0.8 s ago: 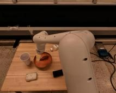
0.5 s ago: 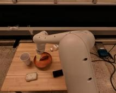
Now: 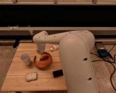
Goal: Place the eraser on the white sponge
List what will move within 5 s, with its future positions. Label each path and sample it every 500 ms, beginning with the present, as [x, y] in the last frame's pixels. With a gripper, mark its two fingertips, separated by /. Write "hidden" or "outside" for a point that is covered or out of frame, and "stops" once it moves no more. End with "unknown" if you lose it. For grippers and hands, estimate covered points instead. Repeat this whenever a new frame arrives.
black rectangular eraser: [59, 73] [59, 73] [59, 73] [59, 73] [59, 73] [59, 73] [59, 73] [59, 73] [60, 73] [59, 71] [53, 69]
robot's right gripper: [37, 61]/[41, 52] [37, 61]/[41, 52] [37, 61]/[41, 52] [37, 62]/[41, 52] [43, 65]/[44, 54] [51, 70]/[50, 58] [55, 77]/[54, 65] [57, 80]/[56, 69] [58, 77]/[57, 71] [58, 72]/[58, 71] [51, 69]/[51, 68]

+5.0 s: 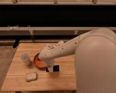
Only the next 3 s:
black rectangular eraser: [53, 69] [40, 70] [35, 74] [33, 74] [31, 74] [30, 74] [30, 71]
robot's right gripper: [51, 69]/[51, 68] [39, 70]/[39, 70] [33, 75]/[33, 74] [31, 78]/[30, 74] [30, 81]/[28, 71] [29, 81]/[26, 70] [29, 81]/[26, 70]

